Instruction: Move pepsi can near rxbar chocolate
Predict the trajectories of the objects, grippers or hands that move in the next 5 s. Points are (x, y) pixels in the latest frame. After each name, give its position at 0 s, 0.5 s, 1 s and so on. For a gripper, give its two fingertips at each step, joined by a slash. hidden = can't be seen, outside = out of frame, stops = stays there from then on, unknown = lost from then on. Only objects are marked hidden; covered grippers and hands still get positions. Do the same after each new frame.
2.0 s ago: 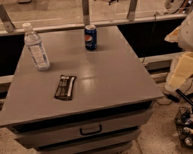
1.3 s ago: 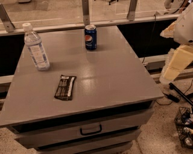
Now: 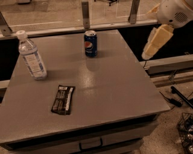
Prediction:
robot gripper with yellow fingers: (145, 57)/(147, 15) (125, 56)/(124, 17) (114, 55)/(115, 17) (112, 53)/(114, 18) (110, 50)/(113, 18) (106, 48)/(111, 19) (100, 49)/(106, 23) (94, 50)/(101, 25) (91, 50)/(98, 26) (87, 47)/(91, 31) (87, 45)/(90, 33)

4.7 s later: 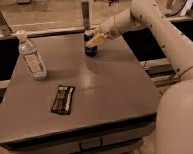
blue Pepsi can: (90, 43) (90, 43) (90, 43) (88, 45) (85, 49) (82, 54) (78, 60) (77, 68) (78, 71) (79, 73) (80, 74)
robot gripper with yellow fingers: (87, 45)/(90, 33) (87, 45)/(90, 33) (87, 45)/(90, 32) (86, 47)/(88, 34) (83, 52)/(85, 37) (80, 58)/(80, 42) (76, 64)/(76, 46) (76, 73)/(74, 54) (77, 76)/(75, 56) (78, 78)/(76, 58) (79, 79)/(77, 60)

